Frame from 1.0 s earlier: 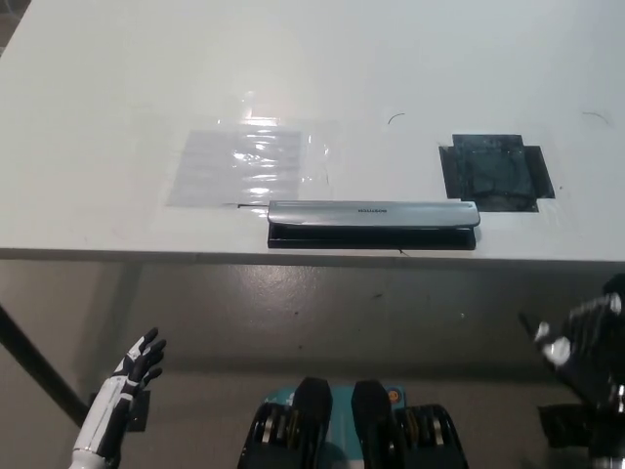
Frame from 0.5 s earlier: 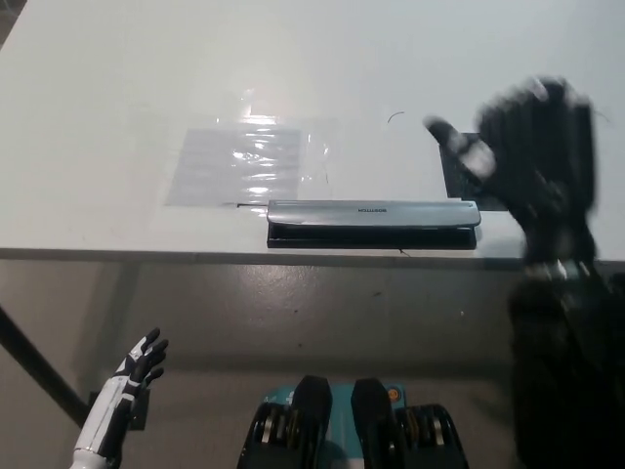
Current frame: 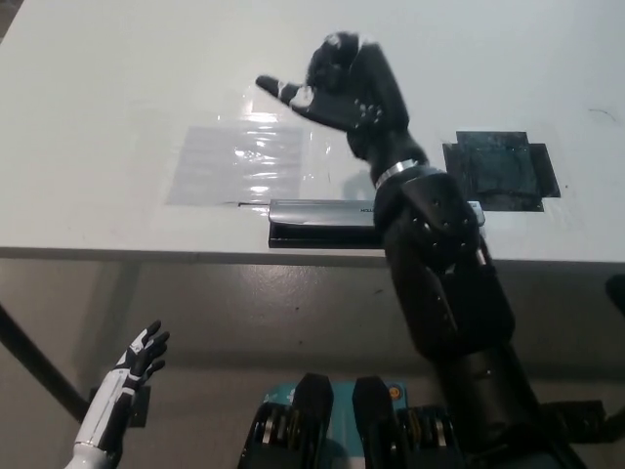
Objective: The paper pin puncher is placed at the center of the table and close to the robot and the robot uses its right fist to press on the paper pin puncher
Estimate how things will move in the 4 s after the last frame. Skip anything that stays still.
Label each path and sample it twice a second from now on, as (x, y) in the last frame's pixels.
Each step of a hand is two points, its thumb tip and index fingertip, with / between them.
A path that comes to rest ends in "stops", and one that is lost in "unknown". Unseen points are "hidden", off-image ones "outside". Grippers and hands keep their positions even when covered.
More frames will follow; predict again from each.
left robot hand: (158, 322)/(167, 334) (158, 316)/(167, 328) (159, 315)/(167, 326) (159, 315)/(168, 326) (160, 318)/(169, 330) (161, 322)/(170, 333) (161, 321)/(170, 333) (163, 305)/(172, 318) (164, 300)/(173, 312)
right robot hand: (258, 80)/(308, 78) (273, 150)/(308, 150) (282, 177)/(315, 177) (286, 185)/(326, 191) (324, 185)/(358, 184) (419, 176)/(460, 169) (532, 302)/(583, 283) (481, 428)/(540, 349) (468, 418)/(534, 334)

